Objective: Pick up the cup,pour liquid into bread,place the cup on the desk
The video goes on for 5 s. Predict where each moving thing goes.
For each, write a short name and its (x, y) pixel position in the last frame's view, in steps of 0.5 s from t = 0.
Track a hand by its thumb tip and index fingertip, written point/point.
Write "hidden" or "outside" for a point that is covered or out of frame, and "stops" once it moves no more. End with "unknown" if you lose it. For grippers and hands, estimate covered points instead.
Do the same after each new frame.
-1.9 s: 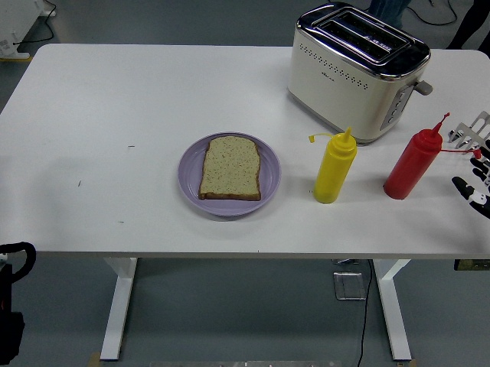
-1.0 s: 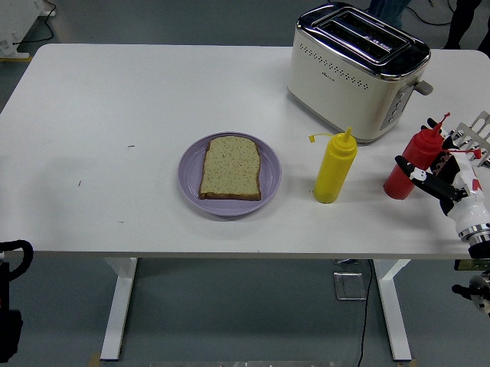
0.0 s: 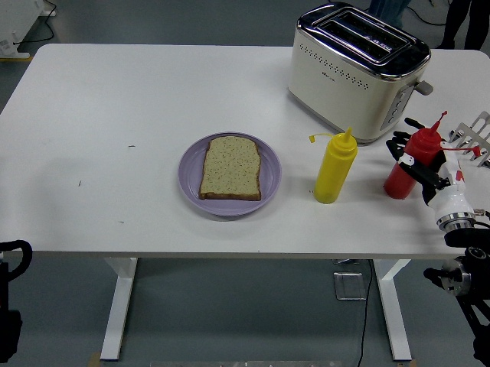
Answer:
red squeeze bottle: (413, 162) (423, 160) (434, 157) (455, 134) (440, 66) (360, 37) (322, 51) (337, 21) (341, 31) (321, 60) (340, 13)
right robot hand: (389, 144)/(407, 120) (403, 142)/(412, 131) (417, 138)/(425, 129) (439, 112)/(445, 104) (411, 67)/(414, 44) (337, 58)/(323, 22) (304, 75)/(286, 37) (315, 46)/(300, 4) (321, 57)/(301, 15) (303, 86)/(283, 49) (314, 30)/(304, 11)

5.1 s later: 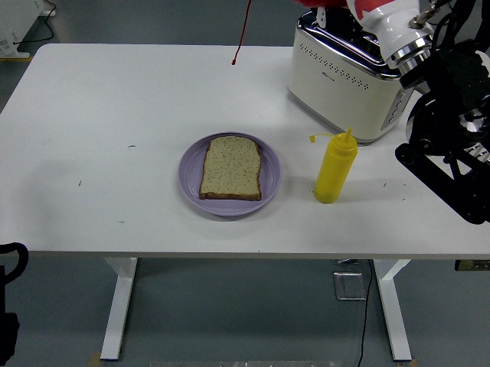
red squeeze bottle: (346, 0) (435, 10) (467, 46) (461, 95) (439, 136) (413, 151) (411, 154) (412, 160) (411, 162) (408, 164) (412, 165)
right robot hand: (318, 14)/(310, 0) (418, 4)/(422, 0) (452, 14)/(459, 10) (449, 69)/(452, 60) (424, 114)/(426, 105) (397, 131)/(400, 122) (394, 133)/(397, 125) (396, 138)/(399, 131) (393, 144)/(398, 133) (389, 153)/(400, 133) (393, 153)/(419, 129)

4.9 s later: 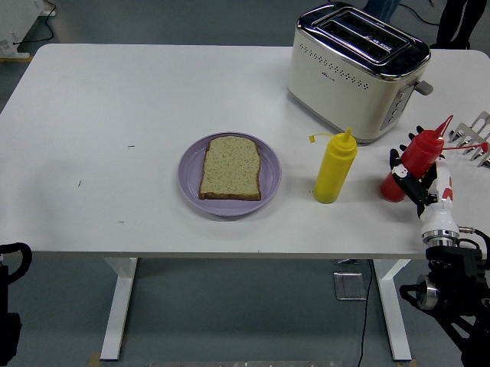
right robot hand: (394, 152)/(419, 128) (389, 158)/(421, 131) (389, 163)/(427, 133) (391, 170)/(434, 139) (397, 183)/(439, 153) (414, 192)/(456, 158) (459, 181)/(485, 170) outside outside outside outside

